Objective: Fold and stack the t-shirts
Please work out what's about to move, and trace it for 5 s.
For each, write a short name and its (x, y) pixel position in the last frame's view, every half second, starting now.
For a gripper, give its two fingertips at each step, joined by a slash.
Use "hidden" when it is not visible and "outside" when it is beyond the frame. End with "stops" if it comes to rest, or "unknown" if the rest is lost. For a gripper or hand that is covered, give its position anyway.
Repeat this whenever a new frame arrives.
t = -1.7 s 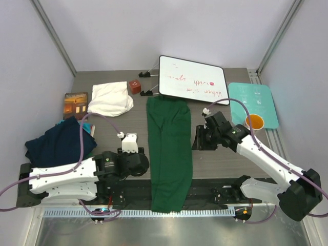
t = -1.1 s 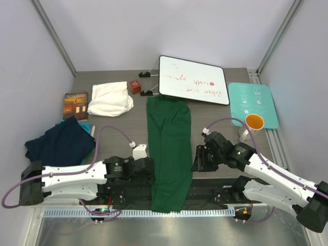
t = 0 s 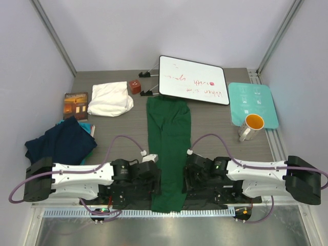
green t-shirt: (170, 153) (169, 153) (169, 153) (168, 147) (168, 139) (169, 133) (169, 129) stops
robot's left gripper: (150, 191)/(161, 193) (153, 196)/(162, 198) (157, 197)/(158, 197) (158, 183)/(159, 183) (155, 161)/(156, 161) (155, 143)/(156, 143) (154, 134)/(155, 134) (155, 126)/(156, 126) (148, 124)/(158, 124) (149, 134)/(159, 134) (157, 147)/(166, 149)
robot's right gripper: (183, 192)/(190, 192) (179, 193)/(185, 193) (183, 192)/(183, 192) (177, 183)/(177, 183) (179, 163)/(179, 163) (177, 151)/(177, 151) (176, 142)/(176, 142) (174, 138)/(175, 137) (174, 139)/(178, 138) (174, 127)/(181, 127) (174, 146)/(181, 145)

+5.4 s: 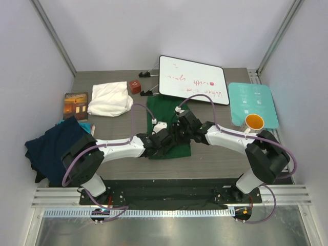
robot's right gripper: (168, 144)/(175, 143) (167, 147)/(172, 146) (165, 140)/(165, 140) (169, 126)/(169, 126) (173, 123)/(176, 124) (175, 109)/(179, 110) (169, 125)/(173, 125) (173, 131)/(176, 132) (178, 128)/(179, 128) (185, 121)/(186, 122) (187, 116)/(191, 117)

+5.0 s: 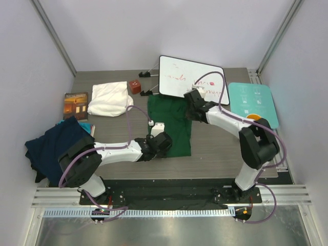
green t-shirt: (170, 126) (168, 127) (168, 127) (168, 127) (168, 127) (168, 127) (168, 127) (168, 127) (166, 134) (165, 136) (164, 130)
robot's left gripper: (155, 151)/(164, 151) (140, 147)/(154, 148) (135, 153)/(147, 152) (138, 153)/(150, 152) (141, 150)/(153, 149) (143, 149)/(155, 148) (145, 148)/(156, 147) (151, 146)/(161, 146) (156, 151)/(156, 151) (152, 151)/(153, 151) (150, 138)/(150, 138)
robot's right gripper: (187, 116)/(191, 117) (189, 134)/(194, 134) (187, 147)/(193, 148) (186, 150)/(192, 151) (189, 155)/(196, 156) (186, 154)/(193, 155) (182, 152)/(187, 153) (176, 149)/(181, 150) (180, 154)/(180, 154) (184, 153)/(184, 153) (178, 139)/(178, 139)

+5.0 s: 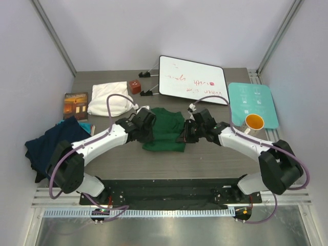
green t-shirt: (165, 130) (162, 114) (162, 110) (162, 109) (162, 108) (161, 108) (161, 107) (162, 107) (161, 106) (162, 111) (168, 124)
robot's left gripper: (151, 139)/(151, 139) (148, 117)/(148, 117) (151, 108)/(151, 108) (154, 100)/(155, 100) (147, 101)/(156, 100) (132, 102)/(143, 101) (133, 114)/(143, 112) (133, 117)/(143, 115) (133, 119)/(143, 117) (132, 120)/(142, 118) (130, 123)/(139, 121)
robot's right gripper: (178, 141)/(178, 141) (174, 120)/(174, 120) (174, 111)/(174, 111) (174, 109)/(175, 109) (176, 107)/(180, 107) (184, 103)/(188, 103) (170, 119)/(174, 118) (166, 113)/(170, 113) (165, 114)/(168, 113) (168, 132)/(171, 132) (171, 146)/(174, 145)

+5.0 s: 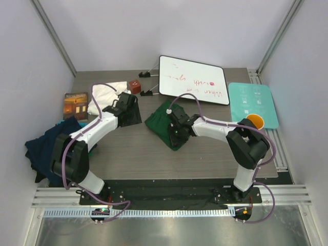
green t-shirt: (168, 125) (171, 133) (172, 133) (173, 133) (174, 133) stops
robot's left gripper: (130, 123)/(139, 121) (130, 129)/(139, 126) (138, 135)/(148, 132) (146, 137)/(155, 135) (150, 137)/(159, 135) (155, 134)/(160, 133) (162, 127)/(162, 127) (174, 115)/(174, 115) (180, 116)/(181, 116) (181, 106)/(186, 105) (171, 110)/(177, 109)
robot's right gripper: (171, 146)/(174, 146) (180, 158)/(184, 157) (180, 141)/(186, 140) (185, 142)/(191, 140) (188, 143)/(193, 142) (190, 146)/(196, 145) (191, 147)/(197, 146) (194, 146)/(200, 146) (196, 142)/(201, 141) (188, 142)/(193, 141) (186, 137)/(190, 136)

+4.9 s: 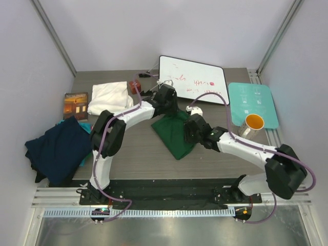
green t-shirt: (175, 133) (176, 133) (177, 133) (176, 132) (174, 136) (171, 142) (171, 143) (171, 143) (169, 142) (167, 142) (166, 141)
robot's left gripper: (173, 110)/(178, 109) (174, 112)/(180, 111) (177, 117)/(182, 116) (174, 115)/(178, 114) (165, 117)/(169, 117) (150, 133)/(154, 133) (142, 138)/(151, 136) (142, 147)/(151, 144) (141, 148)/(148, 144) (140, 148)/(145, 143) (145, 146)/(149, 142)
robot's right gripper: (185, 137)/(190, 137) (190, 132)/(193, 131) (192, 130)/(196, 130) (192, 134)/(195, 133) (194, 136)/(197, 137) (191, 138)/(194, 138) (186, 132)/(191, 132) (178, 127)/(183, 127) (168, 137)/(173, 137) (163, 136)/(168, 135) (162, 136)/(167, 135)

